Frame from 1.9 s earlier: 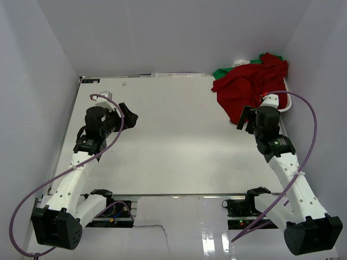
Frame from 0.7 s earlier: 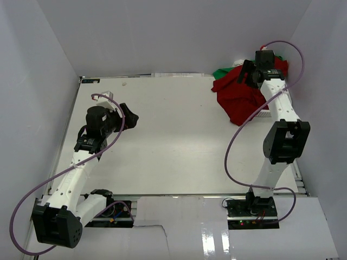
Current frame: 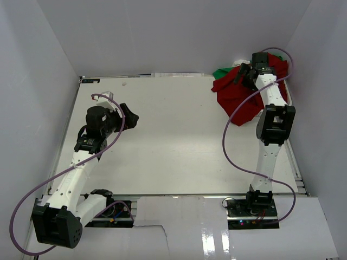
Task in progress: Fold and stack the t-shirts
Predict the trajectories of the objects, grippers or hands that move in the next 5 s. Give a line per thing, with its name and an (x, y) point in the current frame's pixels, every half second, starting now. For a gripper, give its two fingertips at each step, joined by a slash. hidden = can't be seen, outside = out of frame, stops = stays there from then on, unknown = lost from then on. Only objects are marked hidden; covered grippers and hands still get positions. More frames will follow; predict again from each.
red t-shirt: (248, 87) (248, 87) (248, 88) (205, 101) (188, 125) (187, 137) stops
green t-shirt: (247, 70) (247, 70) (243, 75) (215, 90) (179, 119) (166, 127) stops
white laundry basket: (264, 90) (264, 90) (264, 90) (255, 95) (250, 98) (249, 99) (250, 98) (253, 96) (262, 93) stops
cream t-shirt: (249, 79) (249, 79) (249, 79) (245, 83) (242, 85) (242, 86) (242, 86) stops
robot's left gripper: (122, 120)/(138, 117) (122, 120)/(138, 117) (122, 120)/(138, 117) (122, 120)/(138, 117) (122, 119)/(138, 116) (123, 120)/(139, 117) (124, 121)/(140, 118) (124, 121)/(140, 118) (125, 121)/(140, 118) (132, 122)/(147, 117) (139, 127)/(153, 122)
robot's right gripper: (237, 84)/(252, 90) (243, 89)/(245, 90) (243, 78)/(244, 78) (191, 74)/(192, 74) (178, 112)/(179, 112) (182, 125)/(197, 121) (203, 116)/(217, 117) (208, 111)/(222, 112) (220, 104)/(234, 107) (192, 117)/(206, 116) (184, 127)/(196, 127)

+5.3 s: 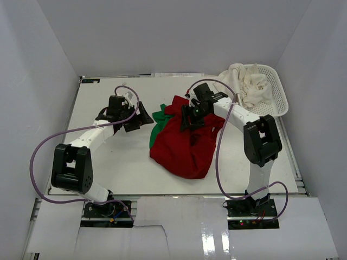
green t-shirt: (165, 127) (165, 127) (166, 127) (164, 121) (149, 107) (128, 102) (130, 103) (133, 106) (137, 109) (161, 100) (192, 86)
robot's left gripper: (140, 127)/(153, 121) (141, 129)/(154, 123) (152, 137)/(162, 132) (157, 130)/(157, 130) (120, 92)/(120, 92) (118, 69)/(118, 69) (119, 65)/(119, 65) (136, 75)/(136, 75) (139, 87)/(139, 87) (133, 82)/(142, 74) (150, 110)/(159, 105)
robot's right gripper: (181, 130)/(189, 130) (184, 126)/(185, 126) (185, 120)/(186, 120) (190, 121)/(191, 121) (204, 120)/(204, 120) (179, 141)/(179, 141) (163, 137)/(176, 132) (150, 115)/(161, 105) (139, 95)/(145, 88) (147, 91)/(148, 91) (198, 52)/(198, 51)

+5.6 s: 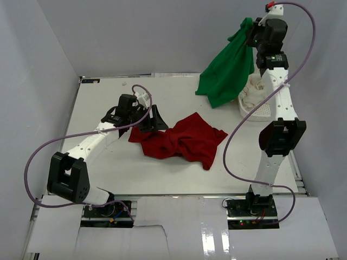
green t-shirt: (228, 70) (246, 78) (251, 82) (253, 87) (255, 91) stops
robot's left gripper: (158, 130)/(168, 127) (155, 135)/(166, 133) (153, 134)/(164, 132) (133, 126)/(143, 119) (118, 122)/(126, 112) (100, 120)/(106, 108) (88, 124)/(92, 110) (89, 123)/(93, 110) (88, 123)/(92, 110) (89, 122)/(93, 109) (101, 121)/(108, 109)
robot's right gripper: (249, 30)/(249, 30) (280, 35)/(281, 36) (261, 50)/(279, 54) (196, 95)/(212, 90) (166, 138)/(176, 126) (146, 149)/(153, 133) (142, 151)/(145, 136) (137, 150)/(139, 138) (138, 144)/(138, 139) (137, 136)/(137, 135) (137, 99)/(137, 98)

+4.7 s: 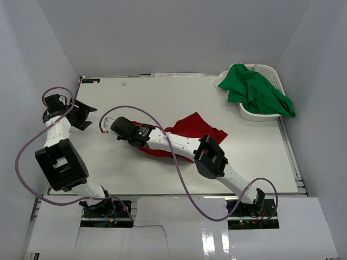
red t-shirt: (181, 139) (177, 137) (179, 138) (182, 141) (184, 145) (186, 150) stops
robot's left gripper: (92, 122)/(97, 109) (109, 121)/(118, 111) (129, 130)/(139, 122) (137, 130)/(147, 124) (145, 126)/(155, 120) (164, 131)/(175, 129) (173, 132)/(184, 134) (167, 134)/(180, 143) (163, 130)/(177, 135) (157, 118)/(171, 119) (156, 117)/(169, 118)
robot's right gripper: (134, 129)/(135, 129) (144, 93)/(144, 93) (166, 96)/(166, 96) (193, 123)/(194, 123) (189, 157)/(190, 157) (193, 151)/(201, 149) (203, 153)/(213, 151) (205, 148)/(214, 147) (201, 177)/(209, 173) (197, 184)/(204, 177) (196, 179)/(202, 173)

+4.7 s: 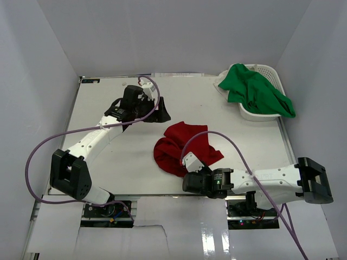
red t-shirt: (187, 151) (187, 151) (187, 151) (187, 151) (187, 151) (184, 151) (183, 148) (182, 147) (182, 146) (181, 145) (179, 139)
robot's left gripper: (157, 117)/(170, 118) (156, 117)/(169, 118) (155, 117)/(169, 118) (155, 117)/(169, 118) (155, 117)/(169, 118) (152, 115)/(166, 116) (144, 115)/(158, 121) (147, 108)/(159, 118) (156, 100)/(167, 110) (163, 102)/(163, 102) (159, 83)/(159, 83)
robot's right gripper: (199, 181)/(206, 174) (196, 180)/(202, 174) (198, 180)/(203, 176) (202, 174)/(203, 173) (195, 163)/(196, 162) (180, 121)/(181, 121) (174, 107)/(174, 106) (165, 97)/(166, 96) (162, 102)/(162, 102) (162, 102)/(162, 102) (178, 104)/(189, 99)

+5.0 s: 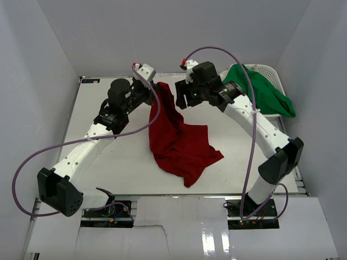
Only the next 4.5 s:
red t-shirt: (179, 140) (179, 130) (178, 131) (176, 135) (176, 137) (176, 137) (176, 137) (178, 133) (181, 124) (185, 116)
robot's left gripper: (159, 86)/(160, 86) (158, 52)/(158, 53) (152, 58)/(152, 58) (148, 78)/(148, 78) (147, 82)/(147, 82) (147, 83)/(147, 83) (147, 83)/(147, 83) (147, 83)/(147, 84) (135, 79)/(135, 79) (124, 78)/(124, 78)
robot's right gripper: (176, 103)/(187, 99) (183, 125)/(193, 120) (184, 134)/(193, 130) (197, 124)/(205, 125) (204, 124)/(212, 125) (204, 123)/(212, 125) (202, 124)/(206, 125) (201, 125)/(201, 125) (205, 91)/(205, 91) (209, 78)/(210, 78)

